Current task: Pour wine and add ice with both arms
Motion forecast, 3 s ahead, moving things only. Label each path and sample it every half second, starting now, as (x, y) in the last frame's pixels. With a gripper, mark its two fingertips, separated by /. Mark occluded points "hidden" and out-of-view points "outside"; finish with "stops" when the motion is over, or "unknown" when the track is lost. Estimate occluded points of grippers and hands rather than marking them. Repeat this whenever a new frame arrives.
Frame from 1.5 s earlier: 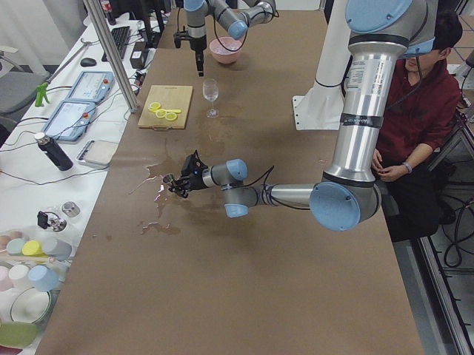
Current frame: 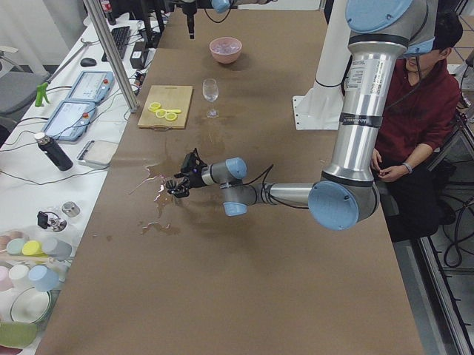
robot's left gripper: (168, 191)/(174, 178) (164, 192)/(172, 175) (155, 195)/(162, 175) (150, 193)/(159, 172) (159, 184)/(167, 163) (167, 185)/(176, 165) (166, 190)/(175, 170)
robot's right gripper: (192, 41)/(192, 33) (198, 34)/(197, 26) (206, 24)/(205, 17) (217, 14)/(216, 7) (222, 7)/(223, 1) (225, 5)/outside (225, 5)/outside

